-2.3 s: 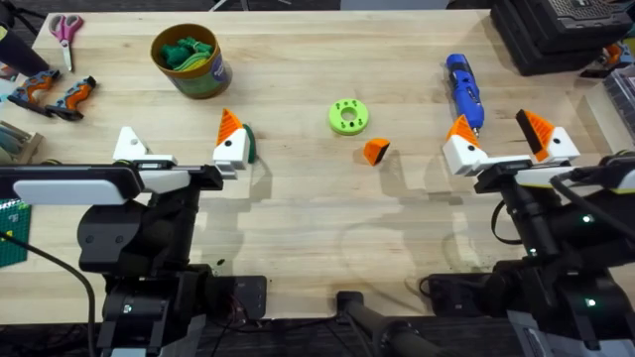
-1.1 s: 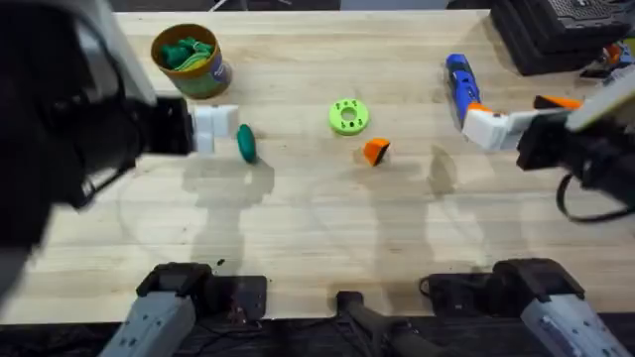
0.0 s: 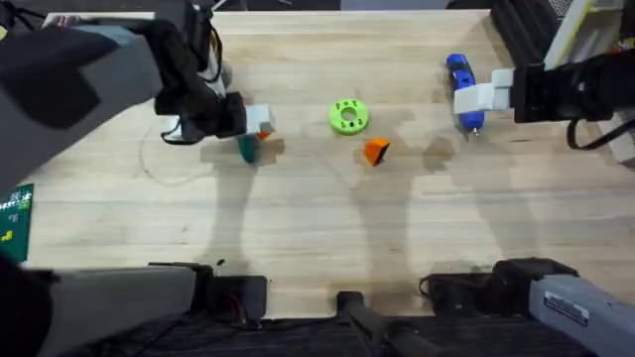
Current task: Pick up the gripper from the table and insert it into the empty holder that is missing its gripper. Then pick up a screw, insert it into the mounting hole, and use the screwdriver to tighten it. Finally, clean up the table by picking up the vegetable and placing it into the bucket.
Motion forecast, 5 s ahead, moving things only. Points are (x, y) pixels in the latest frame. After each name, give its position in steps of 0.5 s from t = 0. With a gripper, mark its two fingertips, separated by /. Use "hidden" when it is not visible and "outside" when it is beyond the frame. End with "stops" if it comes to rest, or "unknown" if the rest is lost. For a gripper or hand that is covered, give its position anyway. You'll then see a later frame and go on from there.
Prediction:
left gripper: (223, 126)/(266, 137) (227, 110)/(271, 119) (231, 95)/(275, 101) (235, 65)/(282, 67) (211, 98)/(280, 104) (196, 124)/(282, 136) (230, 127)/(308, 168) (239, 129)/(314, 177) stops
right gripper: (456, 107)/(498, 102) (457, 118)/(498, 112) (457, 129)/(499, 122) (457, 139)/(499, 132) (457, 139)/(499, 132) (457, 139)/(499, 132) (457, 139)/(499, 132) (457, 139)/(499, 132) (457, 137)/(498, 130) (441, 130)/(481, 126) (411, 142)/(449, 131)

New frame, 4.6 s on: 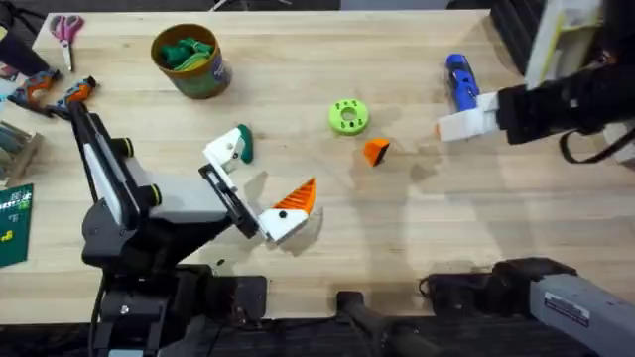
orange gripper fingertip with black pad: (376, 151) (376, 151) (376, 151) (376, 151) (376, 151) (375, 152) (376, 152) (356, 116) (298, 125) (280, 139) (263, 148)
right gripper: (437, 129)/(477, 125) (404, 146)/(442, 132) (372, 163)/(406, 139) (358, 170)/(389, 142) (358, 168)/(387, 142) (365, 159)/(385, 143) (376, 149)/(383, 143) (358, 109)/(364, 116) (308, 118)/(315, 123) (295, 129)/(300, 135) (279, 139)/(284, 145)

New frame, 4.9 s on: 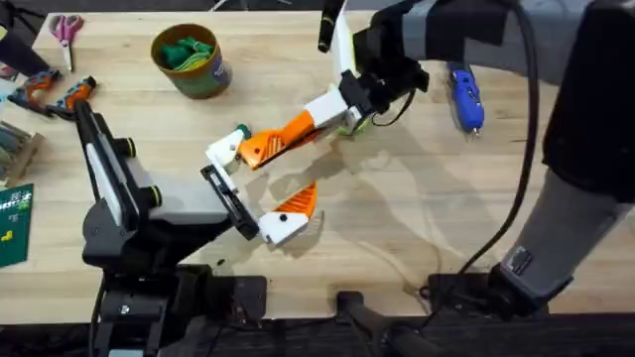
orange gripper fingertip with black pad: (263, 148) (264, 150) (258, 150) (251, 149) (245, 148) (239, 147) (236, 145) (240, 147) (249, 151) (258, 156) (258, 156)
left gripper: (242, 131)/(316, 181) (242, 131)/(316, 180) (238, 129)/(314, 178) (233, 127)/(311, 174) (236, 128)/(312, 175) (234, 127)/(311, 174) (230, 126)/(309, 171) (240, 129)/(311, 175) (265, 138)/(316, 184) (290, 147)/(321, 194) (290, 147)/(321, 194)
right gripper: (279, 139)/(284, 145) (278, 141)/(283, 147) (272, 140)/(277, 146) (264, 138)/(269, 144) (256, 137)/(262, 144) (248, 136)/(255, 143) (243, 134)/(250, 142) (244, 132)/(253, 141) (248, 129)/(260, 141) (251, 125)/(268, 140) (274, 138)/(286, 157)

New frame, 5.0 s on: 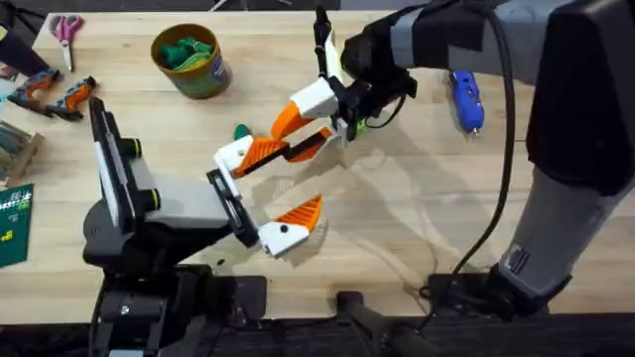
right gripper: (274, 138)/(286, 157) (275, 137)/(283, 151) (275, 142)/(280, 149) (270, 140)/(276, 147) (269, 139)/(275, 146) (269, 139)/(275, 146) (268, 137)/(274, 144) (267, 138)/(273, 145) (255, 148)/(262, 156) (254, 152)/(263, 163) (264, 147)/(273, 163)

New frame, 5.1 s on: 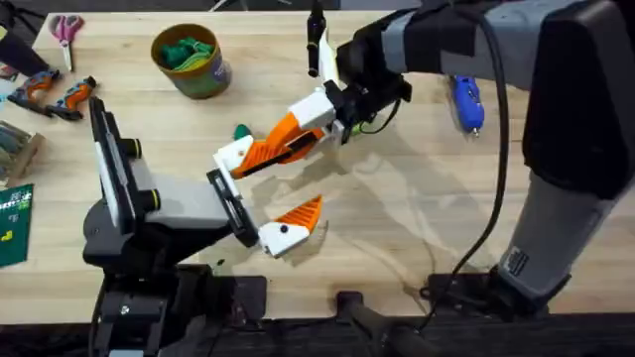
right gripper: (266, 145)/(275, 161) (261, 159)/(268, 167) (258, 155)/(265, 162) (254, 153)/(262, 160) (252, 152)/(260, 160) (249, 152)/(257, 161) (247, 152)/(259, 159) (247, 148)/(265, 157) (280, 108)/(290, 124) (322, 88)/(333, 104) (359, 91)/(379, 101)

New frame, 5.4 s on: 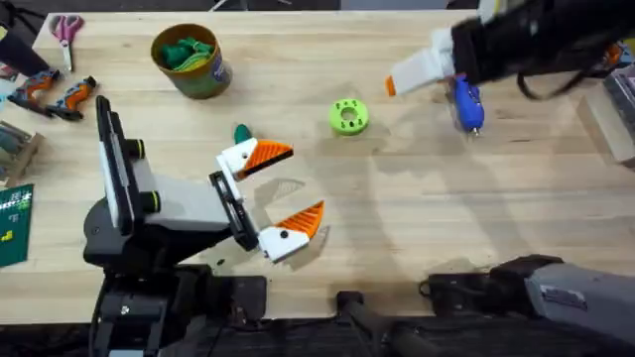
small black screw: (352, 124) hidden hidden hidden hidden hidden hidden (352, 123) (351, 110) (345, 87) (322, 66)
right gripper: (389, 94)/(417, 99) (354, 124)/(383, 116) (327, 139)/(356, 121) (323, 147)/(352, 122) (323, 149)/(353, 123) (338, 138)/(356, 122) (347, 131)/(357, 121) (348, 125)/(356, 118) (348, 108)/(355, 103) (342, 85)/(349, 80) (319, 64)/(326, 60)

